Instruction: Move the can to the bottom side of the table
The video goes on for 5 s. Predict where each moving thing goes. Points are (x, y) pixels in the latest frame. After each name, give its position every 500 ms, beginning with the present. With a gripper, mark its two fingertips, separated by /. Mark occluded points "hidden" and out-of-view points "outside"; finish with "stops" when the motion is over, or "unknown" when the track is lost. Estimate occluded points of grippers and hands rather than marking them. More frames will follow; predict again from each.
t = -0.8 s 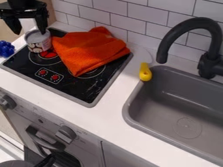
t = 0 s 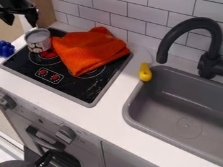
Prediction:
small tin can: (38, 41) (38, 41) (38, 41) (38, 41) (38, 41) (38, 41) (38, 43) (37, 46) (34, 54) (30, 62) (21, 67)
black robot gripper: (10, 25)/(34, 27) (21, 21)/(40, 27) (26, 19)/(46, 25) (39, 21)/(57, 28) (44, 23)/(62, 29) (37, 24)/(56, 29) (33, 30)/(53, 34) (29, 37)/(51, 41) (25, 46)/(49, 49) (21, 54)/(46, 57) (12, 58)/(37, 60)

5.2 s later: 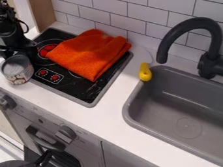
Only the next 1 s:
black robot gripper: (7, 60)/(32, 61) (13, 47)/(36, 47) (21, 37)/(43, 34)

